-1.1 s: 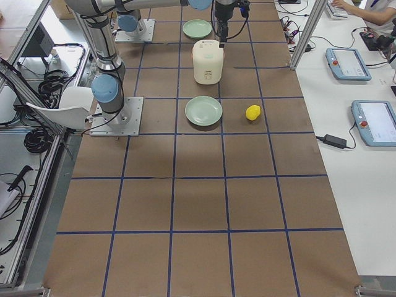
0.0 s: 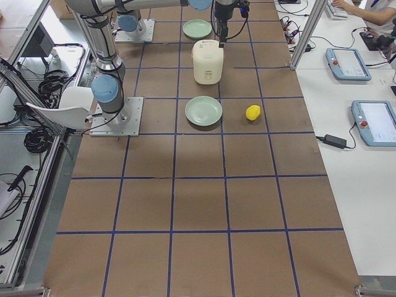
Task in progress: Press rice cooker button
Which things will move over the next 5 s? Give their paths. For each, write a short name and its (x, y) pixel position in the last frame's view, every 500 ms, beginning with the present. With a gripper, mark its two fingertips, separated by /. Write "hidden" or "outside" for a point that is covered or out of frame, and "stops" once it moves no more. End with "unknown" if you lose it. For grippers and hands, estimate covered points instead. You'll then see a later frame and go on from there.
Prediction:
black robot gripper: (222, 48)/(222, 47) (221, 48)/(222, 47) (220, 48)/(222, 47) (217, 43)/(218, 42) (213, 39)/(214, 38) (212, 46)/(213, 45) (211, 53)/(212, 52) stops

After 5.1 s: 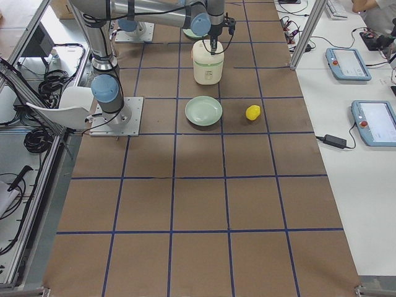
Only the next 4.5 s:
cream rice cooker lid: (208, 49) (207, 38) (206, 27) stops
black robot gripper: (213, 54)/(214, 54) (216, 46)/(218, 46) (220, 39)/(221, 39) (221, 41)/(223, 41) stops

